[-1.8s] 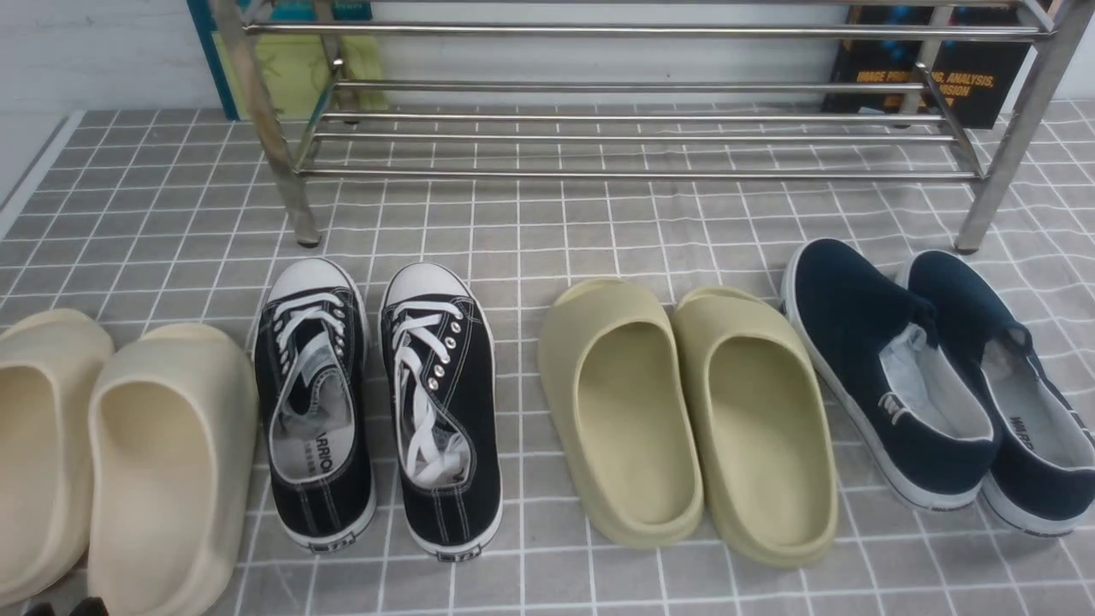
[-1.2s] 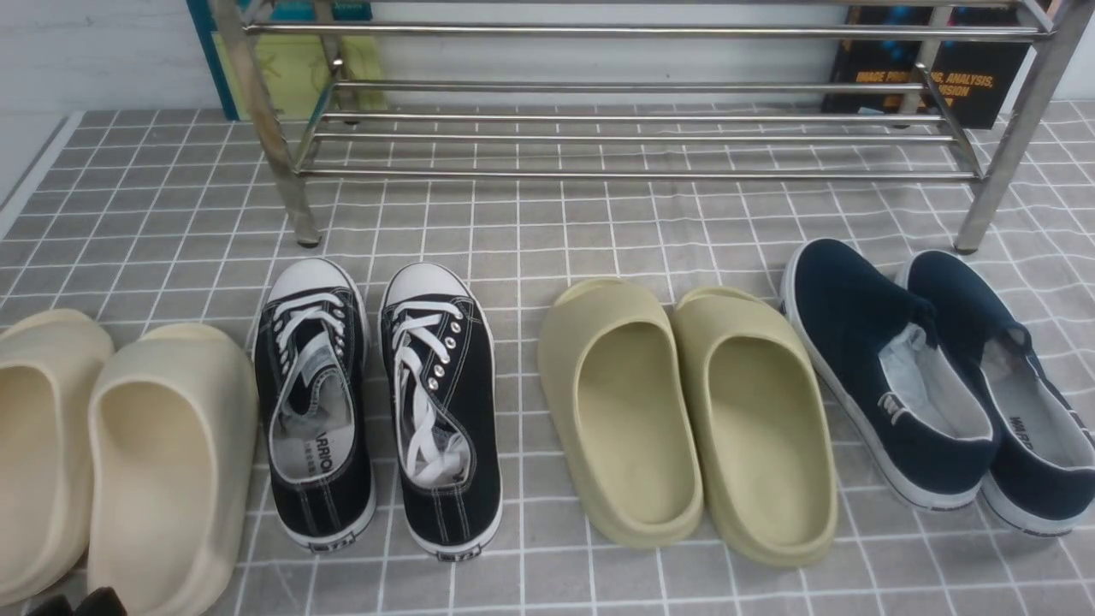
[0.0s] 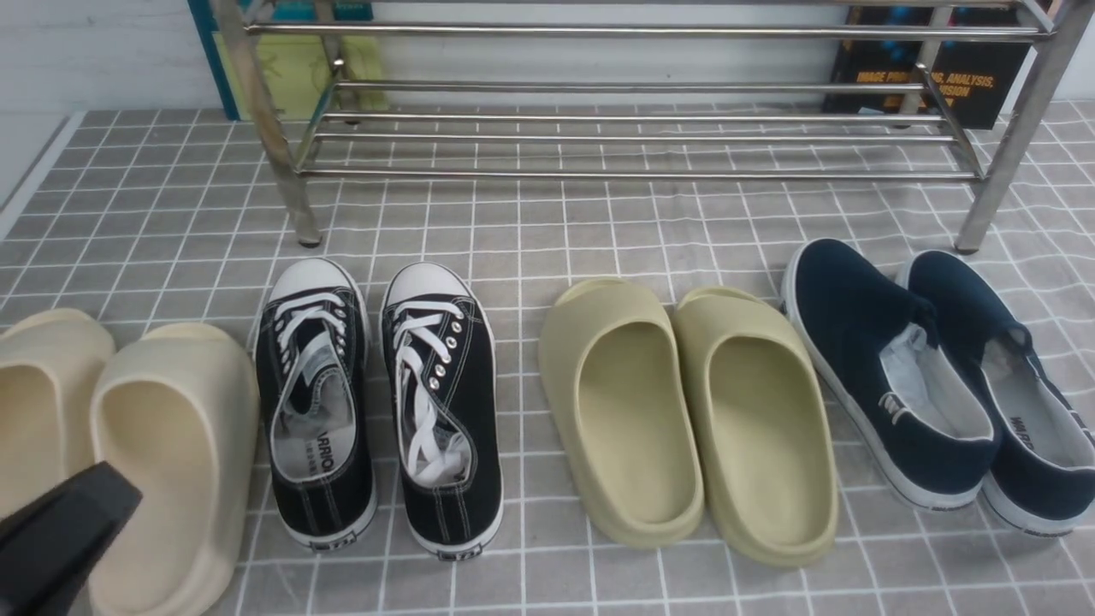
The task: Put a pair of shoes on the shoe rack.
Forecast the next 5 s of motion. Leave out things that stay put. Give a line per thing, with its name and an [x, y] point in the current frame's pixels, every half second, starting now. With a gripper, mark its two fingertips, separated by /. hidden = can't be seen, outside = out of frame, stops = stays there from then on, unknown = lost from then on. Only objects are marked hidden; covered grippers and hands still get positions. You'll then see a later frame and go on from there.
black lace-up canvas sneaker: [315, 404] [315, 404] [315, 404] [332, 343] [361, 241] [386, 186] [411, 130] stops
robot's left gripper: [87, 478]/[92, 466] [33, 437]/[34, 437] [232, 445]/[304, 428] [302, 449]/[304, 448] [300, 259]/[301, 259] [383, 165]/[384, 165] [394, 132]/[394, 132] [347, 87]/[382, 77] [269, 4]/outside [323, 449]/[360, 441] [398, 424]/[437, 422]

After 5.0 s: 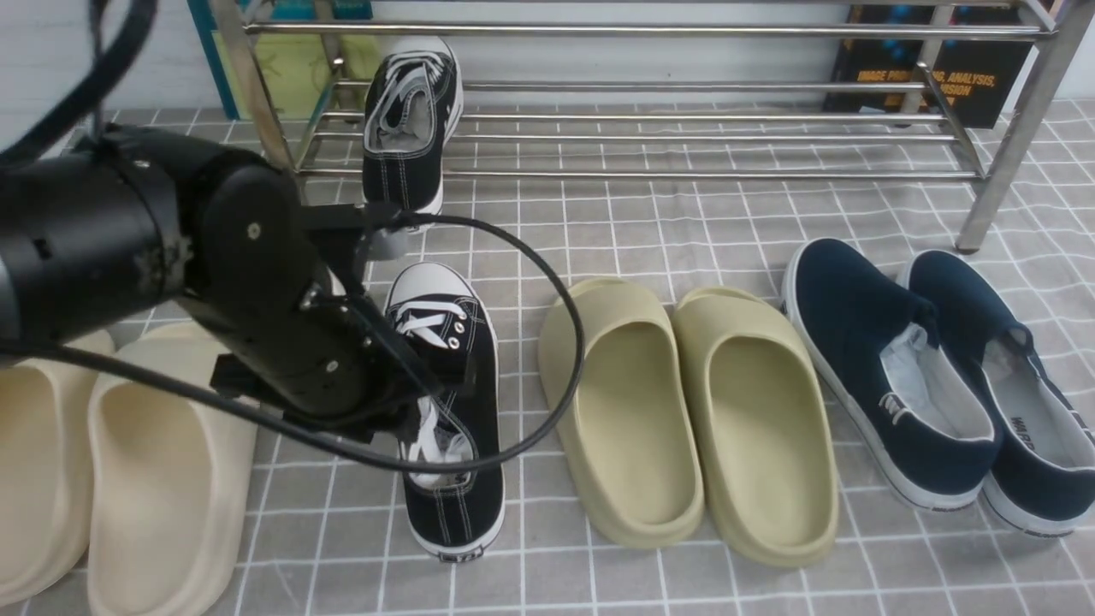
black lace-up canvas sneaker: [443, 409] [443, 409] [443, 409] [498, 291] [521, 198] [522, 167] [517, 150] [514, 141] stops
robot's left gripper: [398, 424]/[437, 422] [405, 466]/[455, 461] [432, 471]/[435, 471] [435, 333]/[436, 333] [499, 232]/[500, 232] [500, 152]/[500, 152] [487, 134]/[516, 120] [464, 95]/[464, 95] [557, 248]/[558, 248] [525, 194]/[525, 194] outside

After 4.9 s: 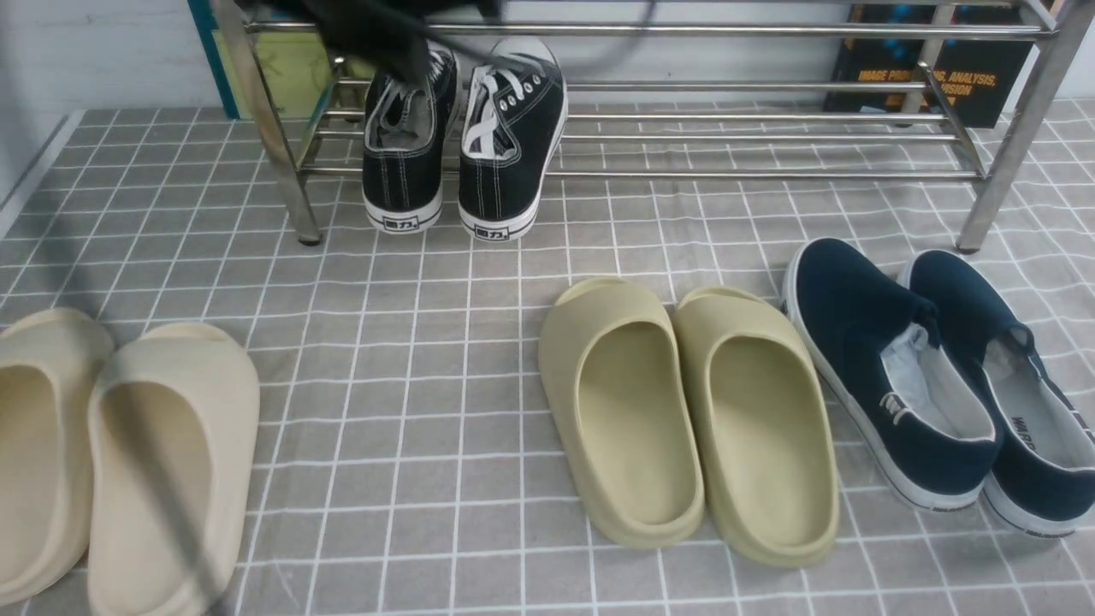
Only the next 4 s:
robot's left gripper: [455, 71]/[455, 71] [250, 70]/[251, 70] [23, 343]/[23, 343] outside outside [33, 604]/[33, 604] outside stops

